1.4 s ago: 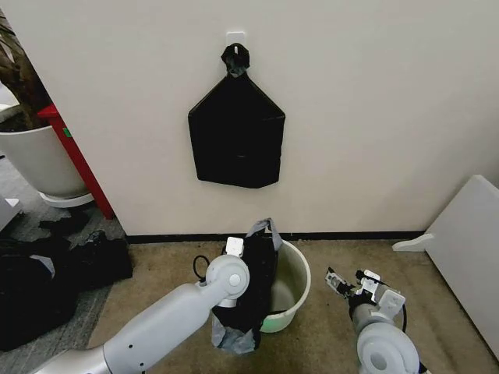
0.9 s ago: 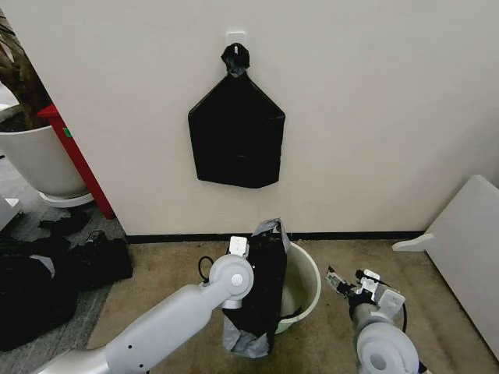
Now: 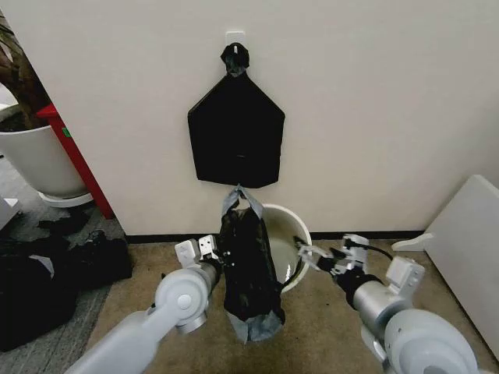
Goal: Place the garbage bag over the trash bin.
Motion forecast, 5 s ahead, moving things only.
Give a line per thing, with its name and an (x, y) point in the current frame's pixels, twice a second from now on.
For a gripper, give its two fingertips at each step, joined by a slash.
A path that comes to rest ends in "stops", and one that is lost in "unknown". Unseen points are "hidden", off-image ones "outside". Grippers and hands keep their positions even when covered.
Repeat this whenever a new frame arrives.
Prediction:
black garbage bag with grey handles: (249, 266) (247, 263) (246, 259) (243, 257) (240, 256) (249, 247) (257, 241) (262, 243) stops
white plastic trash bin: (268, 251) (267, 248) (266, 245) (264, 244) (260, 245) (259, 247) (261, 250) (265, 256) (267, 260) (261, 256) (261, 259)
robot's left gripper: (230, 252)/(230, 252) (228, 247)/(229, 246) (227, 244)/(227, 243) (224, 242)/(224, 242) (221, 244)/(221, 244) (220, 245)/(220, 245) (221, 246)/(221, 246) (225, 247)/(225, 247) (228, 243)/(228, 243) (225, 244)/(225, 244) (225, 247)/(225, 247)
robot's right gripper: (326, 246)/(297, 237) (281, 233)/(251, 231) (269, 245)/(245, 241) (258, 247)/(249, 245) (251, 240)/(251, 240) (280, 219)/(280, 219) (307, 200)/(307, 200) (307, 215)/(307, 215) (314, 231)/(314, 231) (320, 211)/(312, 214) (333, 192)/(313, 196)

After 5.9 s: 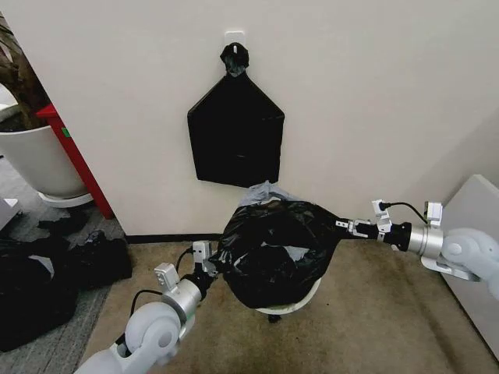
black garbage bag with grey handles: (276, 247) (278, 251) (276, 254) (278, 256) (283, 262) (286, 267) (286, 269) (287, 275) (287, 279) (288, 283) (286, 283)
white plastic trash bin: (274, 265) (271, 269) (269, 267) (270, 266) (273, 270) (275, 273) (276, 273) (279, 277) (280, 279) (281, 283) (281, 283)
robot's left gripper: (237, 241)/(237, 241) (235, 246)/(236, 246) (232, 246)/(232, 246) (233, 237)/(233, 237) (237, 239)/(237, 239) (236, 241)/(236, 241) (237, 240)/(237, 240) (243, 242)/(243, 242) (242, 246)/(243, 246) (244, 249)/(244, 249) (248, 251)/(248, 251)
robot's right gripper: (329, 218)/(324, 218) (327, 217)/(329, 218) (320, 190)/(308, 190) (308, 199)/(285, 204) (313, 205)/(292, 209) (321, 198)/(300, 199) (310, 215)/(289, 217) (321, 217)/(301, 217) (332, 207)/(312, 207) (313, 219)/(293, 222) (319, 223)/(299, 224)

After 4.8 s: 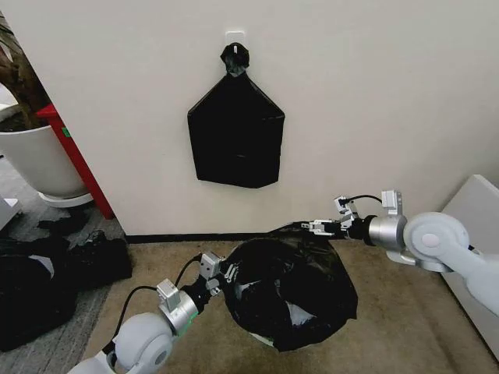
black garbage bag with grey handles: (290, 287) (279, 278) (268, 269) (257, 260) (260, 258) (264, 257) (263, 258) (261, 259) (260, 262) (264, 264) (267, 262)
white plastic trash bin: (285, 286) (275, 279) (265, 273) (256, 266) (260, 264) (264, 261) (264, 259) (263, 257) (262, 256) (264, 256) (267, 255)
robot's left gripper: (246, 250)/(246, 250) (250, 253)/(250, 253) (236, 253)/(236, 253) (221, 248)/(221, 248) (223, 235)/(223, 235) (228, 233)/(229, 233) (231, 231)/(231, 231) (219, 240)/(219, 240) (224, 244)/(224, 244) (228, 244)/(228, 244) (228, 247)/(229, 247)
robot's right gripper: (316, 221)/(296, 222) (326, 226)/(305, 226) (329, 204)/(309, 202) (338, 217)/(311, 210) (282, 250)/(257, 262) (280, 262)/(263, 271) (278, 271)/(275, 273) (252, 283)/(252, 283) (259, 319)/(259, 320) (275, 322)/(275, 322) (290, 316)/(290, 316)

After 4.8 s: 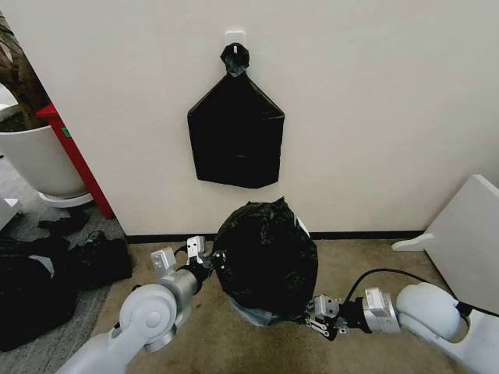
black garbage bag with grey handles: (266, 263) (269, 261) (261, 254) (258, 250) (260, 247) (263, 245) (265, 245) (259, 246) (257, 249) (260, 250) (262, 252)
white plastic trash bin: (266, 256) (268, 255) (262, 250) (259, 247) (261, 245) (264, 242) (266, 242) (259, 244) (260, 245) (264, 243) (266, 243)
robot's left gripper: (228, 247)/(228, 247) (230, 248)/(230, 248) (223, 249)/(223, 249) (221, 253)/(221, 253) (225, 249)/(225, 249) (227, 247)/(227, 247) (229, 248)/(229, 247) (223, 245)/(223, 245) (224, 224)/(224, 224) (229, 218)/(229, 218) (230, 216)/(230, 216)
robot's right gripper: (285, 318)/(285, 318) (293, 314)/(293, 318) (278, 301)/(278, 332) (301, 245)/(283, 269) (325, 276)/(300, 273) (333, 290)/(310, 285) (342, 291)/(320, 288) (333, 266)/(310, 269) (332, 222)/(310, 216) (320, 224)/(298, 215) (318, 230)/(296, 224)

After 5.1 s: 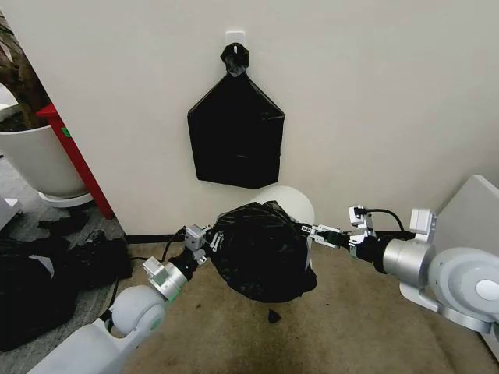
black garbage bag with grey handles: (262, 252) (268, 261) (271, 267) (276, 270) (274, 266) (270, 270) (262, 252) (260, 250) (263, 245) (264, 244) (268, 245)
white plastic trash bin: (267, 243) (270, 253) (273, 262) (277, 266) (274, 266) (272, 270) (266, 250) (265, 248) (267, 243) (268, 242) (272, 242)
robot's left gripper: (231, 216)/(231, 216) (234, 222)/(234, 222) (237, 229)/(238, 229) (242, 233)/(242, 233) (234, 239)/(234, 239) (233, 246)/(233, 246) (227, 245)/(227, 245) (227, 246)/(227, 246) (232, 241)/(232, 241) stops
robot's right gripper: (319, 230)/(296, 224) (330, 225)/(308, 220) (327, 217)/(307, 212) (330, 213)/(312, 210) (331, 208)/(314, 206) (336, 206)/(321, 200) (332, 225)/(315, 211) (320, 230)/(299, 218) (327, 240)/(303, 232) (339, 245)/(316, 236) (341, 226)/(319, 214)

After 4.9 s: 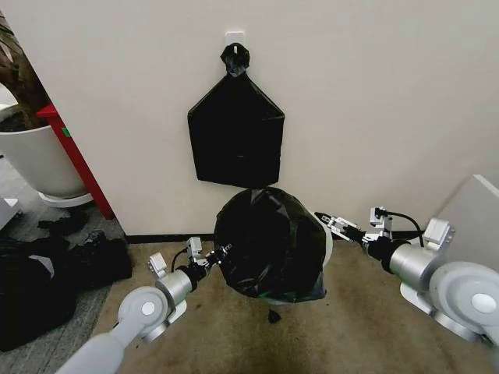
black garbage bag with grey handles: (270, 246) (260, 234) (259, 231) (258, 228) (259, 227) (262, 228) (264, 229) (258, 230) (255, 247) (263, 259) (273, 268)
white plastic trash bin: (274, 244) (265, 234) (264, 231) (262, 228) (264, 228) (267, 229) (271, 230) (262, 230) (256, 248) (263, 260) (273, 270)
robot's left gripper: (235, 242)/(235, 242) (229, 243)/(229, 243) (230, 246)/(230, 246) (230, 242)/(230, 242) (231, 247)/(231, 246) (235, 248)/(235, 247) (237, 248)/(237, 248) (230, 240)/(231, 240) (217, 242)/(217, 242) (230, 255)/(231, 255) (236, 254)/(236, 254)
robot's right gripper: (340, 225)/(318, 214) (346, 241)/(329, 229) (330, 279)/(312, 269) (331, 295)/(312, 287) (300, 272)/(283, 262) (293, 274)/(274, 264) (317, 286)/(297, 278) (316, 288)/(293, 287) (344, 226)/(312, 230) (261, 245)/(244, 244) (260, 248)/(260, 248)

